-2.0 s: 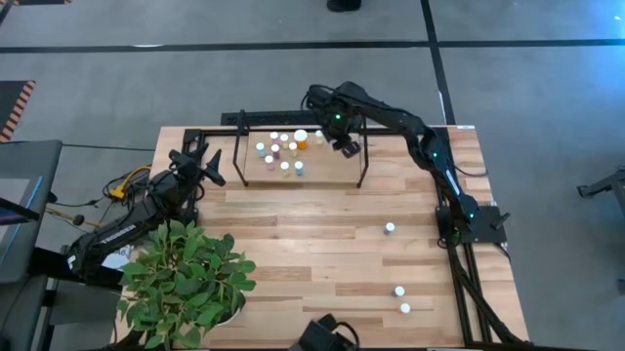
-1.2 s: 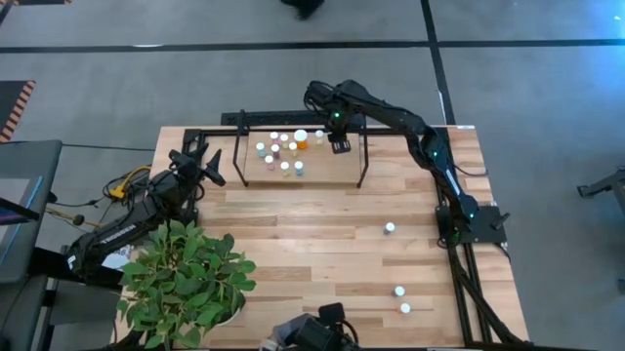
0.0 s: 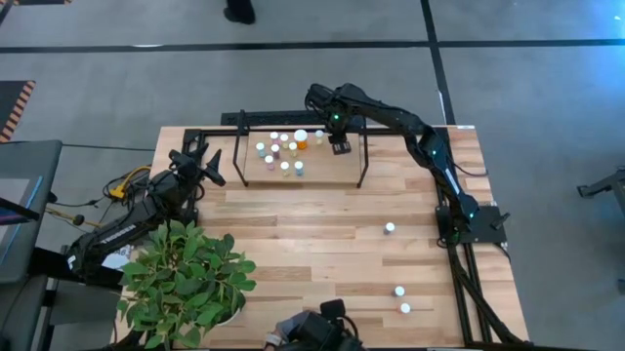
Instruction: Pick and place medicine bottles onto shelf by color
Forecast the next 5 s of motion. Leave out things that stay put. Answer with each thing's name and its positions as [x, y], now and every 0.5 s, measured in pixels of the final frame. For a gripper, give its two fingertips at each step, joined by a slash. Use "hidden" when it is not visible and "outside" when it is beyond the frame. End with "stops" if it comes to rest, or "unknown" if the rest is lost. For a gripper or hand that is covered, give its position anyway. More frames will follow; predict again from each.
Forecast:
robot's right gripper: [331, 136]/[333, 142] [328, 140]/[330, 147] [329, 137]/[331, 143] [330, 136]/[333, 144] [328, 130]/[334, 142] [331, 123]/[338, 135] [347, 126]/[364, 127] [396, 166]/[407, 166] [401, 189]/[413, 188] [389, 211]/[403, 211] [382, 226]/[404, 228]

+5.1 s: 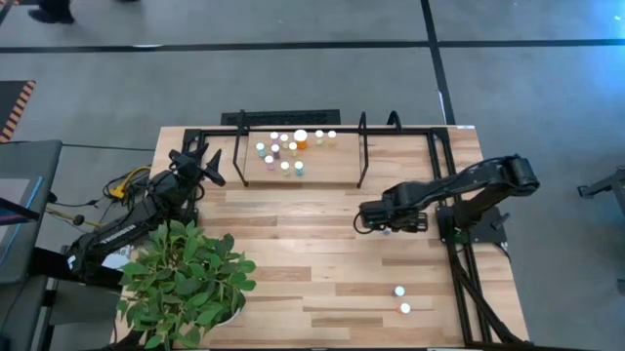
dark purple bottle with white cap: [389, 228] [389, 228] [389, 228] [386, 228] [381, 222] [355, 211] [344, 195] hidden hidden hidden hidden
robot's right gripper: [380, 227]/[403, 228] [377, 229]/[398, 230] [381, 229]/[394, 230] [381, 229]/[389, 230] [375, 224]/[385, 225] [350, 214]/[359, 213] [334, 198]/[342, 195] [339, 185]/[347, 180] [335, 176]/[340, 167] [331, 163]/[334, 155] [327, 162]/[330, 154]

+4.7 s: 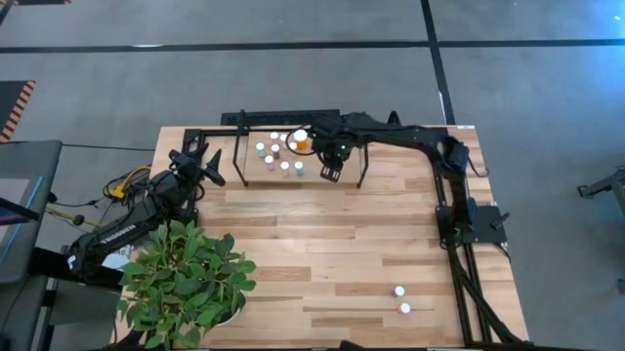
robot's right gripper: [330, 166]/[332, 158] [323, 155]/[328, 148] [316, 152]/[321, 145] [313, 153]/[318, 146] [314, 153]/[319, 146] [313, 154]/[319, 145] [310, 146]/[319, 136] [321, 136]/[334, 130] [332, 154]/[346, 148] [323, 191]/[338, 186] [345, 244]/[361, 246]

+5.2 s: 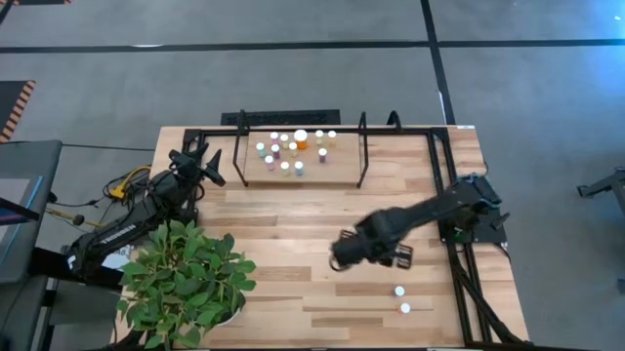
robot's right gripper: [366, 254]/[380, 257] [390, 267]/[403, 270] [396, 282]/[410, 283] [395, 293]/[414, 290] [391, 303]/[408, 297] [388, 296]/[404, 290] [393, 296]/[402, 293] stops

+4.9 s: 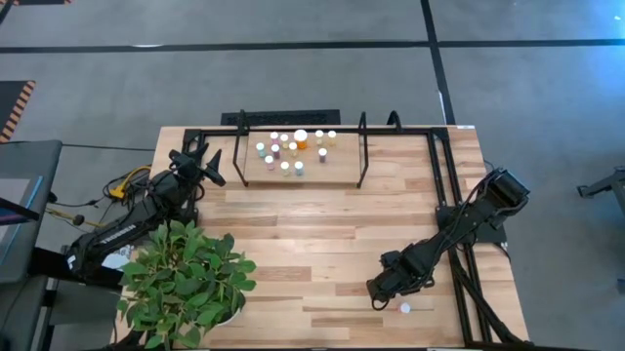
light purple bottle with white cap: hidden hidden [389, 281] [370, 247] [341, 212] [328, 195] [326, 182] [330, 170] [337, 159] [339, 153] [340, 150]
robot's right gripper: [389, 299]/[402, 295] [392, 298]/[400, 296] [385, 291]/[394, 288] [364, 253]/[372, 251] [338, 219]/[346, 218] [324, 201]/[332, 198] [321, 189]/[328, 186] [326, 175]/[332, 170] [334, 166]/[338, 159] [341, 158]/[345, 151] [339, 155]/[343, 149]

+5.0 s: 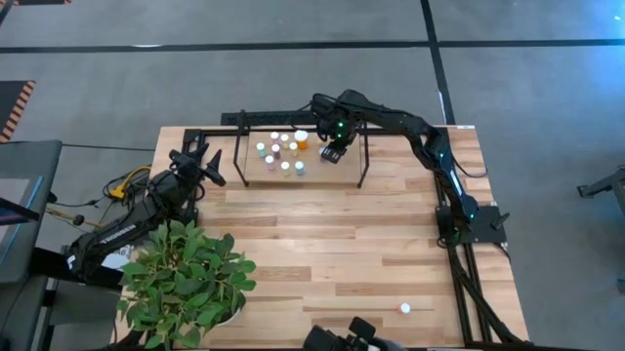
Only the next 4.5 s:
robot's right gripper: [339, 155]/[343, 149] [333, 161]/[337, 153] [334, 160]/[338, 152] [336, 157]/[340, 151] [334, 155]/[339, 149] [336, 158]/[342, 152] [333, 155]/[339, 149] [331, 155]/[341, 146] [333, 139]/[343, 130] [339, 145]/[348, 139]

